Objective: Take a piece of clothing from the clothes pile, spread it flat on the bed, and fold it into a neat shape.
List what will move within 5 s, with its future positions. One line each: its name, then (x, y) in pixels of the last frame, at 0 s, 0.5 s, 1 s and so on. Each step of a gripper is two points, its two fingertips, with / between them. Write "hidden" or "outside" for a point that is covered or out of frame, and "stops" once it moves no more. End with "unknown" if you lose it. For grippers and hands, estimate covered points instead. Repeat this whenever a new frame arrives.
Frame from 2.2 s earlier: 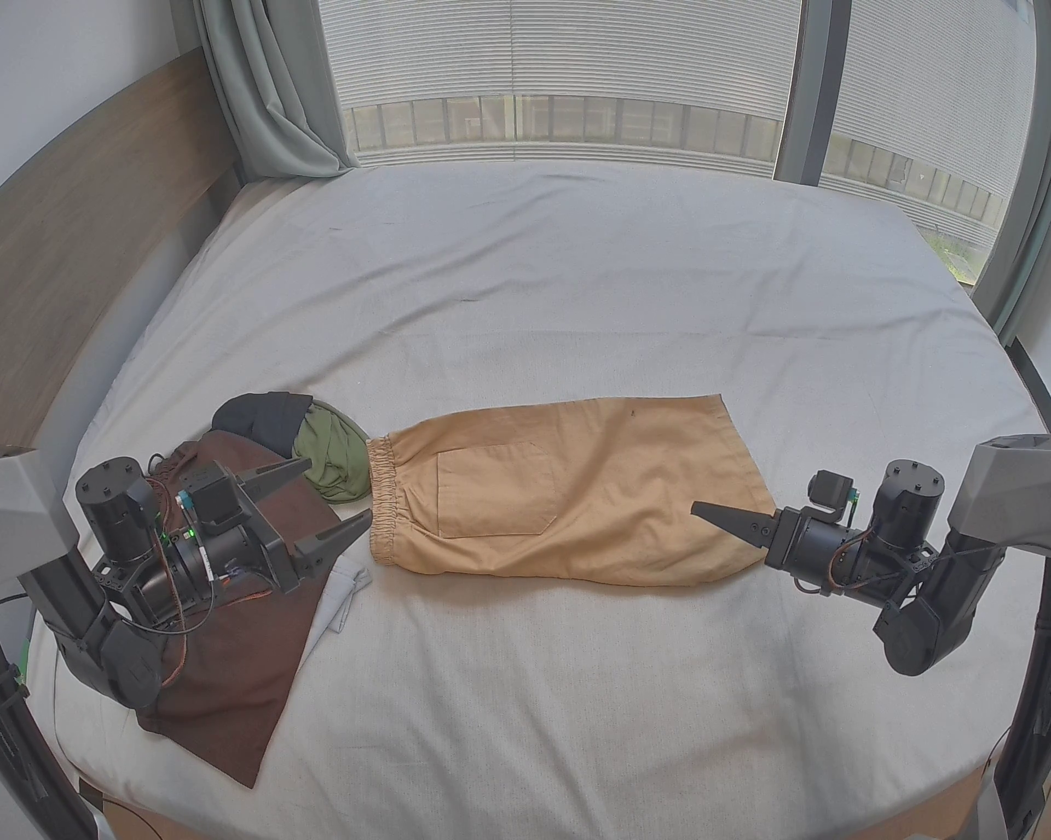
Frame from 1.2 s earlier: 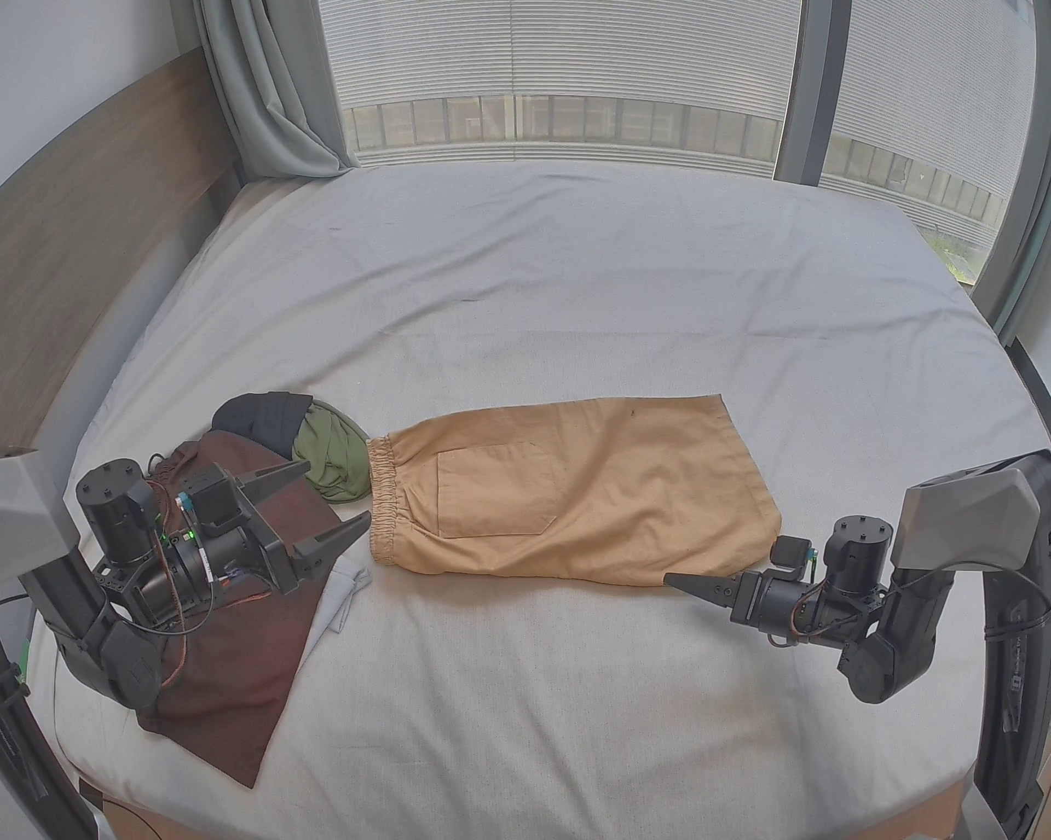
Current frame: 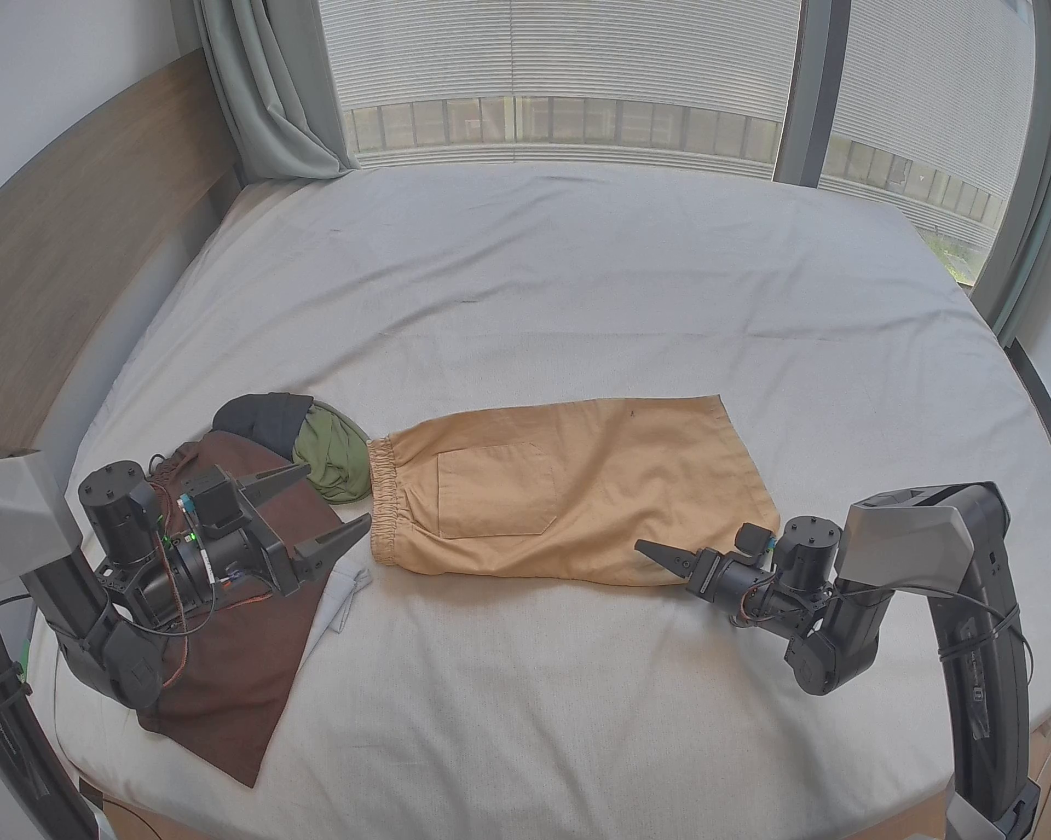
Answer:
tan shorts: (580, 492) (580, 492) (584, 504) (593, 529) (609, 571) (616, 588) stops
robot's left gripper: (311, 471)/(368, 521) (311, 472)/(368, 522) (314, 471)/(370, 521) (323, 476)/(378, 527) (327, 468)/(381, 520) (337, 479)/(387, 527) (335, 475)/(386, 522) (338, 479)/(388, 528) (342, 492)/(391, 540) (355, 535)/(402, 571) (365, 569)/(408, 587)
robot's right gripper: (639, 547)/(672, 563) (642, 555)/(659, 564) (654, 570)/(656, 571) (665, 602)/(667, 603) (692, 656)/(695, 656) (699, 673)/(708, 672) (677, 717)/(723, 706) (679, 746)/(714, 716) (686, 668)/(719, 644) (703, 621)/(734, 603) (703, 621)/(733, 603)

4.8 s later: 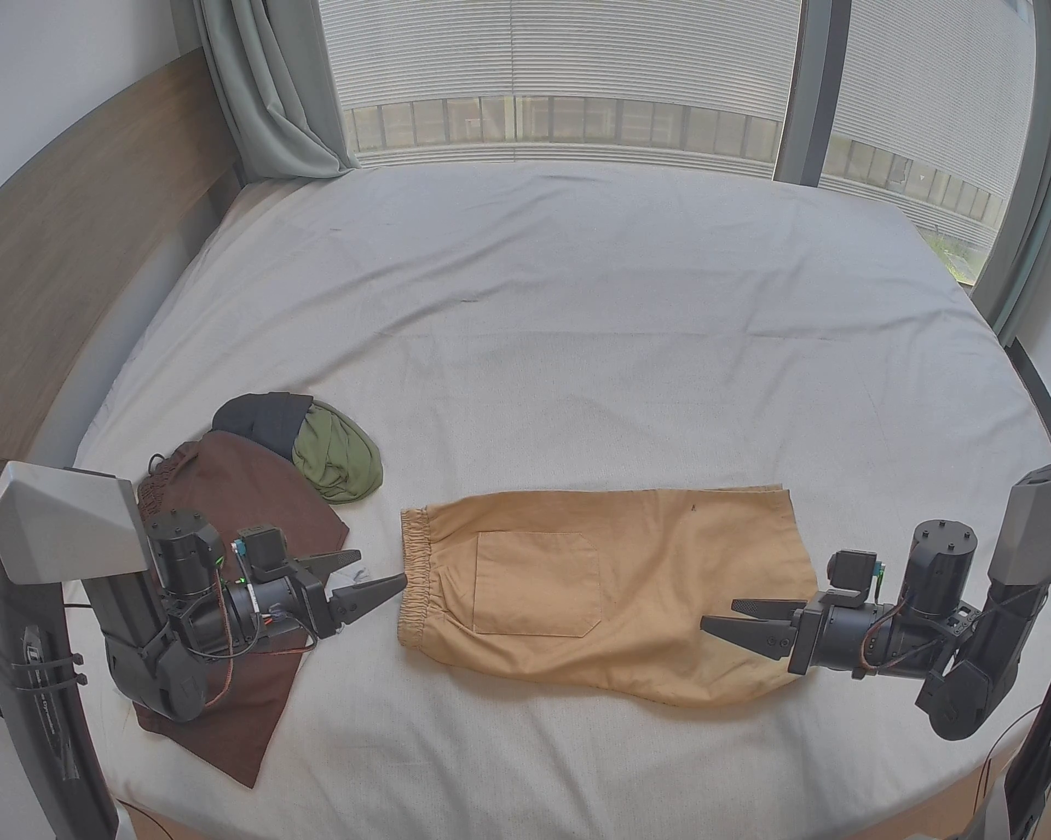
tan shorts: (619, 592) (619, 592) (619, 592) (619, 592) (619, 592) (618, 592) (615, 591) (600, 595) (576, 598) (550, 600) (524, 603)
robot's left gripper: (361, 556)/(405, 581) (375, 593)/(419, 602) (392, 616)/(436, 616) (414, 630)/(455, 619) (439, 614)/(472, 584) (440, 593)/(467, 568) (438, 581)/(444, 577) (416, 584)/(422, 580) (376, 582)/(382, 579) (354, 578)/(359, 574) (329, 582)/(335, 579)
robot's right gripper: (704, 619)/(734, 601) (703, 622)/(733, 605) (700, 626)/(731, 609) (697, 632)/(729, 615) (696, 633)/(728, 616) (695, 634)/(727, 617) (695, 634)/(728, 617) (695, 636)/(727, 619) (690, 645)/(723, 625) stops

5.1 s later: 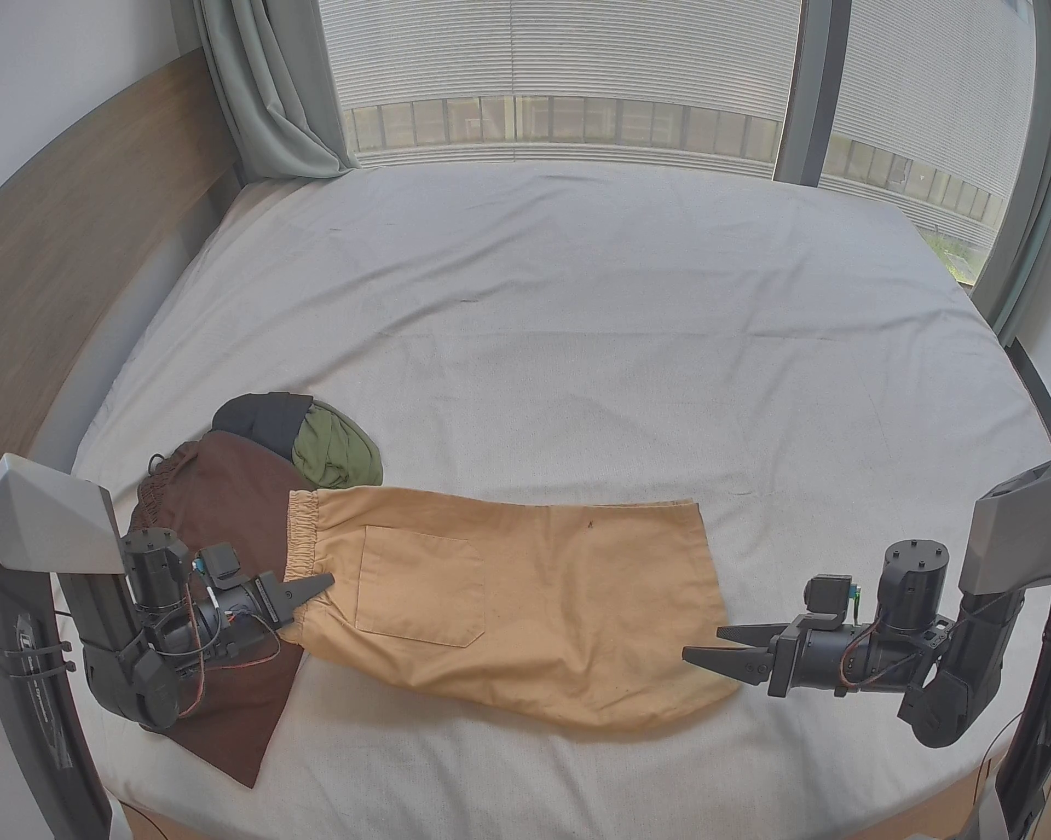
tan shorts: (519, 604) (504, 605) (506, 605) (525, 602) (539, 602) (552, 600) (564, 599) (578, 597) (589, 605) (595, 614) (597, 619)
robot's left gripper: (325, 583)/(331, 580) (302, 584)/(307, 581) (325, 572)/(331, 570) (365, 552)/(371, 552) (417, 546)/(424, 546) (449, 545)/(456, 546) (482, 539)/(489, 540) (526, 530)/(534, 530) (563, 545)/(571, 546) (596, 564)/(605, 565) (609, 586)/(617, 587)
robot's right gripper: (685, 649)/(719, 628) (685, 650)/(719, 629) (684, 650)/(718, 628) (686, 644)/(720, 622) (688, 642)/(721, 620) (688, 640)/(721, 618) (690, 637)/(723, 614) (693, 622)/(728, 602) (694, 610)/(729, 590) (700, 596)/(735, 578) (703, 589)/(737, 571)

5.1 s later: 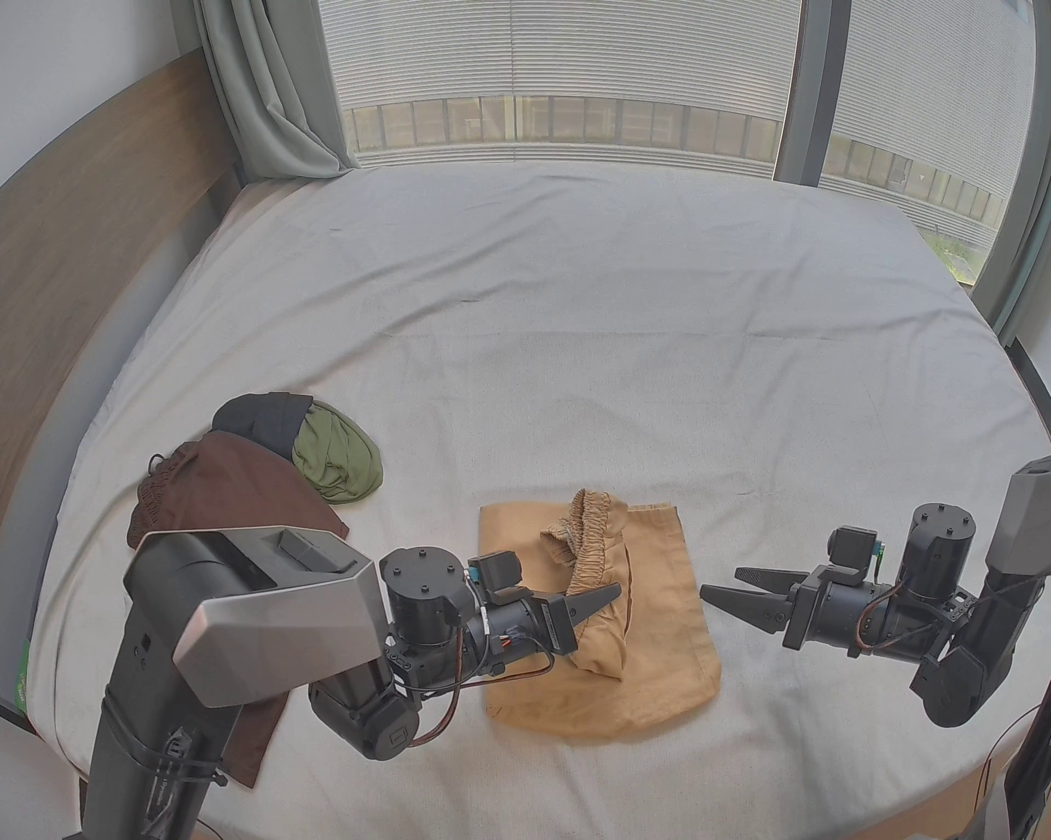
robot's left gripper: (609, 589)/(617, 590) (611, 600)/(620, 601) (588, 598)/(641, 604) (559, 570)/(615, 573) (500, 563)/(555, 570) (415, 581)/(458, 621) (397, 577)/(440, 622) (400, 582)/(442, 632) (398, 583)/(441, 632) (402, 591)/(444, 640) (402, 591)/(445, 641)
robot's right gripper: (704, 588)/(738, 570) (707, 584)/(741, 565) (709, 583)/(743, 564) (690, 615)/(725, 594) (663, 671)/(700, 648) (655, 708)/(695, 682) (653, 703)/(693, 676) (661, 611)/(697, 592) (645, 586)/(690, 576) (641, 591)/(688, 586) (650, 588)/(697, 583)

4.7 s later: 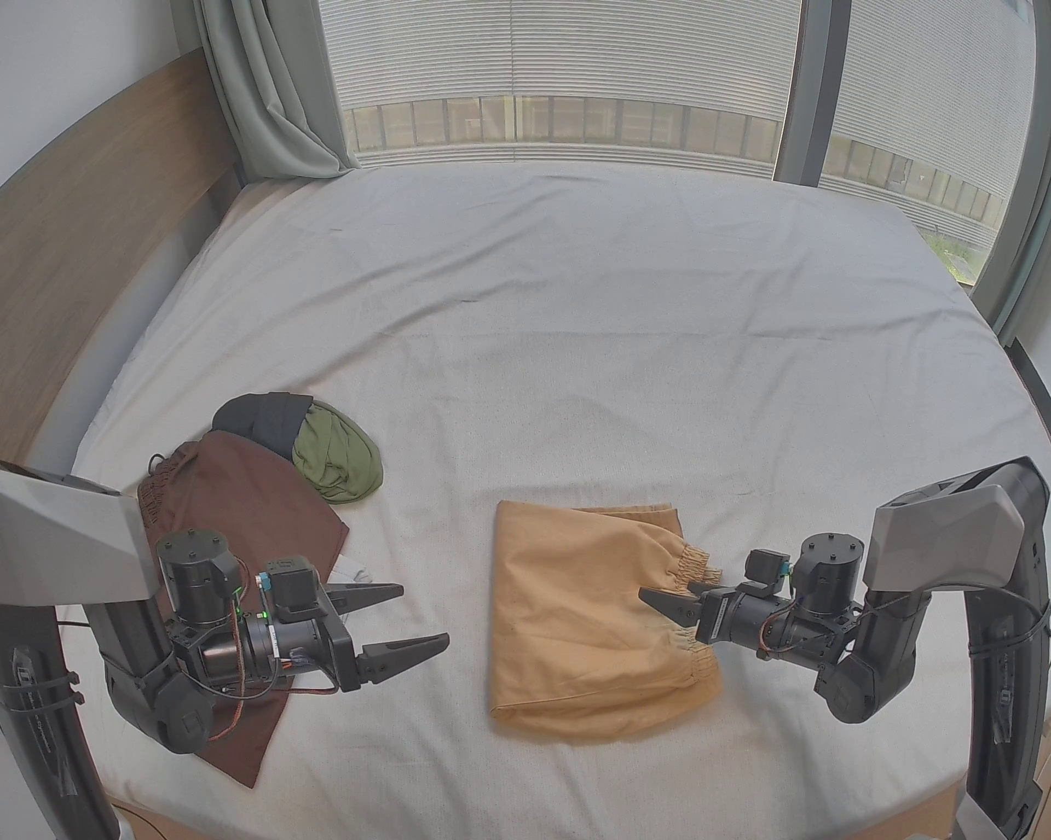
tan shorts: (601, 622) (601, 622) (601, 622) (601, 622) (601, 622) (602, 621) (603, 620) (600, 619) (600, 613) (600, 604) (597, 596)
robot's left gripper: (402, 592)/(445, 641) (398, 588)/(441, 650) (390, 590)/(430, 660) stops
robot's right gripper: (643, 591)/(690, 586) (660, 606)/(705, 598) (676, 656)/(722, 640) (675, 677)/(722, 664) (665, 691)/(712, 680) (647, 667)/(693, 670) (662, 667)/(678, 668) (662, 666)/(670, 667) (657, 638)/(664, 637) (659, 610)/(666, 609) (654, 597)/(661, 596)

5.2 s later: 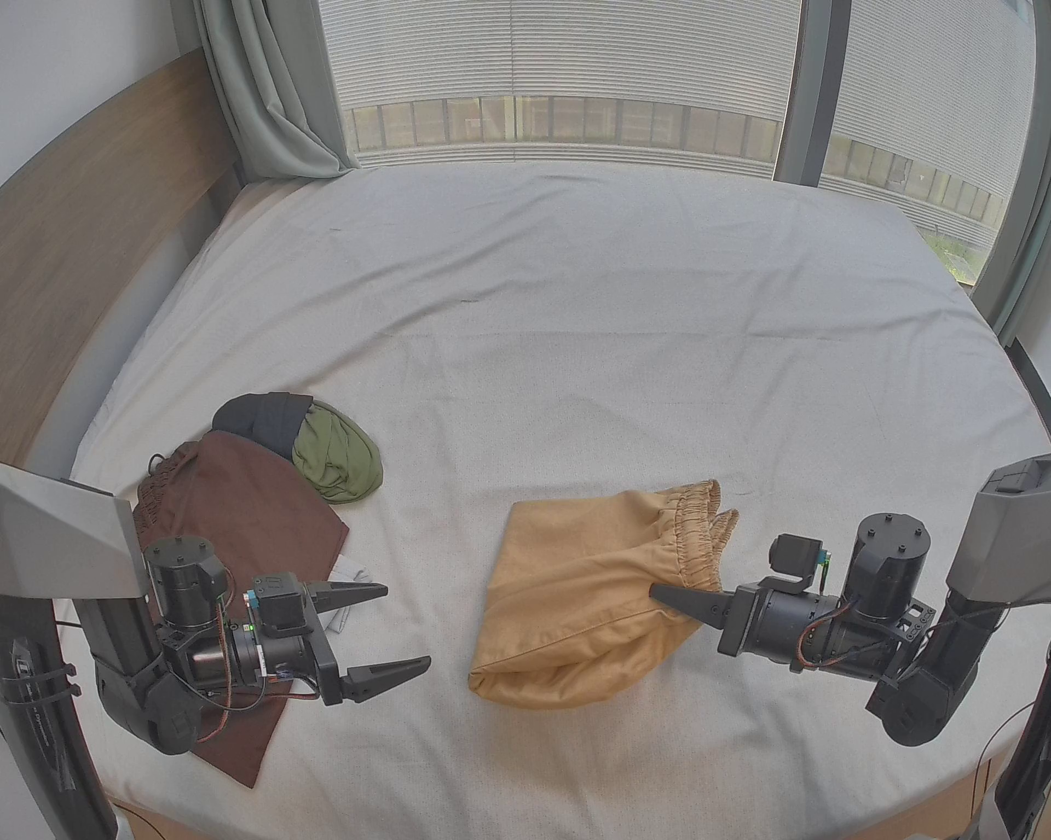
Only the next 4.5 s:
tan shorts: (596, 592) (587, 564) (581, 532) (581, 468) (573, 423) (568, 359) (568, 367) (562, 356) (555, 327) (545, 423)
robot's right gripper: (653, 586)/(660, 585) (646, 541)/(651, 541) (640, 496)/(645, 497) (646, 422)/(649, 424) (630, 376)/(633, 378) (619, 310)/(622, 315) (611, 323)/(614, 327) (603, 317)/(606, 321) (597, 286)/(600, 291) (589, 396)/(592, 400)

